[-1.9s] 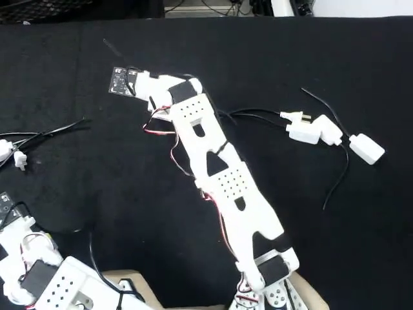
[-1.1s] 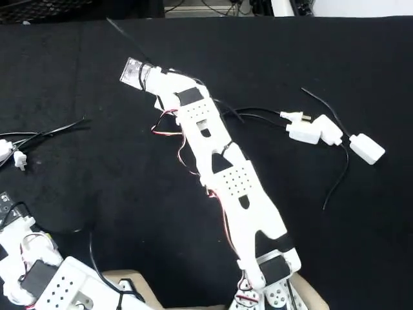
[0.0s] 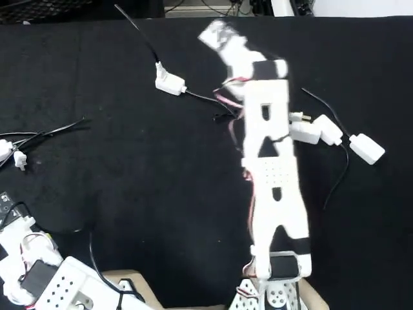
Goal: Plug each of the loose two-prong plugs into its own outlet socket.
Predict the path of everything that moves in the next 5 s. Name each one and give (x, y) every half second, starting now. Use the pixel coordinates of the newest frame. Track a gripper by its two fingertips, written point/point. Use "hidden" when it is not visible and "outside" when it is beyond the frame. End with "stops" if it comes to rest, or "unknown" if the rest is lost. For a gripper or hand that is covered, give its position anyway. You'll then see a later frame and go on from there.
white outlet socket with black cord: (367, 149) (367, 149) (367, 149) (367, 149) (362, 146) (360, 143) hidden hidden hidden hidden hidden
white outlet socket with black cord: (303, 132) (303, 132) (303, 132) (303, 132) (303, 132) (303, 132) (300, 131) (285, 128) (280, 127) stops
white outlet socket with black cord: (327, 130) (327, 130) (327, 130) (327, 130) (326, 130) (325, 131) (321, 127) (320, 124) stops
right gripper: (243, 87)/(256, 72) (329, 114)/(345, 100) (365, 151)/(382, 134) (358, 152)/(375, 136) (355, 153)/(369, 138) (354, 150)/(367, 135) (333, 132)/(345, 117) (271, 119)/(281, 104) (188, 134)/(198, 119) (142, 170)/(151, 154) (140, 178)/(150, 162)

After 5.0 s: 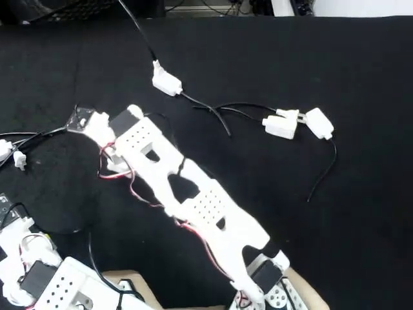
left gripper: (49, 235)/(43, 236) (48, 235)/(42, 237) (49, 232)/(41, 239) (31, 233)/(23, 242) (14, 227)/(6, 239) outside outside outside outside outside outside
right gripper: (140, 178)/(150, 162) (133, 170)/(145, 152) (195, 129)/(211, 116) (245, 126)/(264, 119) (248, 136)/(267, 130) stops

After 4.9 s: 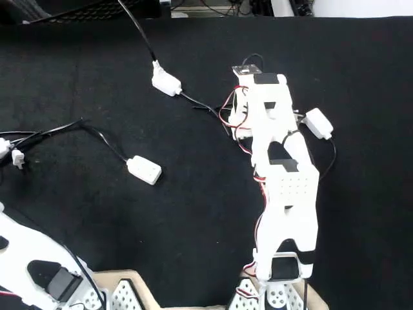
white two-prong plug with black cord: hidden hidden hidden hidden hidden hidden (30, 152) (49, 153) (111, 144) (126, 146) (143, 150)
left gripper: outside outside outside outside outside (9, 119)/(2, 127) (28, 139)/(23, 147) (55, 148)/(50, 157) (118, 139)/(109, 146) (132, 143)/(123, 149) (150, 147)/(140, 152)
right gripper: (248, 136)/(267, 130) (248, 136)/(267, 130) (249, 136)/(268, 130) (253, 134)/(271, 130) (252, 136)/(268, 130) (179, 151)/(190, 143) (167, 155)/(175, 148) (160, 152)/(166, 148) (154, 150)/(159, 147) (157, 154)/(162, 150) (167, 166)/(172, 162)

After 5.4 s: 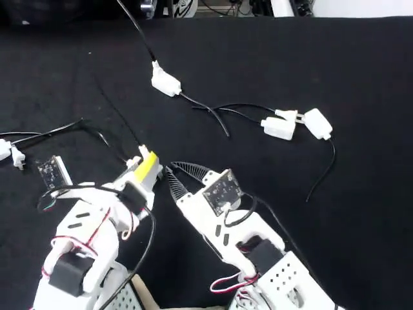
white two-prong plug with black cord: (146, 156) (140, 156) (138, 157) (136, 159) (138, 161) (145, 167) (149, 174) (164, 194) stops
left gripper: (153, 152)/(143, 158) (147, 152)/(137, 158) (145, 154)/(135, 160) (143, 156)/(132, 161) (145, 159)/(135, 164) (149, 169)/(140, 173) (152, 181)/(143, 182) (131, 166)/(127, 167) (75, 175)/(71, 179) (68, 178)/(64, 181) (67, 178)/(63, 182)
right gripper: (166, 167)/(171, 163) (164, 173)/(169, 169) (161, 189)/(167, 183) (159, 205)/(165, 198) (158, 203)/(164, 196) (159, 190)/(165, 184) (159, 178)/(165, 173) (159, 176)/(165, 172) (170, 164)/(175, 161) (163, 165)/(170, 161) (155, 181)/(166, 177)

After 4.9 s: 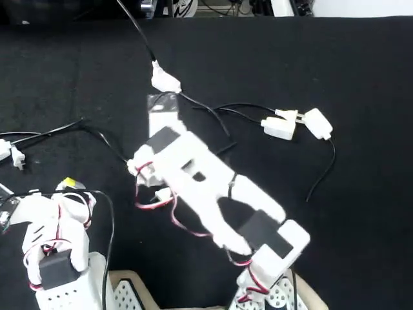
left gripper: (68, 178)/(64, 181) (64, 179)/(60, 182) (63, 180)/(59, 183) (63, 180)/(59, 183) (63, 180)/(59, 183) (63, 180)/(59, 183) (63, 180)/(59, 183) (61, 180)/(57, 183) (50, 184)/(46, 188) (44, 187)/(41, 191) (36, 189)/(33, 193)
right gripper: (156, 180)/(165, 176) (155, 186)/(170, 181) (152, 191)/(171, 188) (150, 193)/(170, 191) (153, 195)/(169, 186) (160, 199)/(163, 180) (168, 198)/(160, 180) (174, 197)/(160, 183) (173, 199)/(162, 187) (170, 196)/(163, 188) (165, 178)/(163, 167)

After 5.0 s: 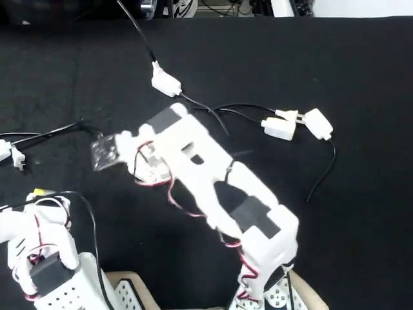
left gripper: (36, 189)/(33, 193) (46, 168)/(43, 174) (101, 155)/(96, 157) (121, 143)/(114, 144) (144, 147)/(137, 147) (160, 153)/(154, 152) (140, 149)/(135, 148) (120, 144)/(115, 144) (101, 143)/(97, 143) (88, 152)/(84, 153) (76, 161)/(71, 162)
right gripper: (165, 178)/(163, 167) (173, 168)/(172, 158) (168, 176)/(168, 166) (166, 175)/(168, 165) (168, 173)/(170, 163) (169, 171)/(173, 162) (169, 166)/(174, 157) (169, 161)/(175, 153) (167, 158)/(175, 151) (158, 164)/(167, 159) (149, 171)/(159, 167)

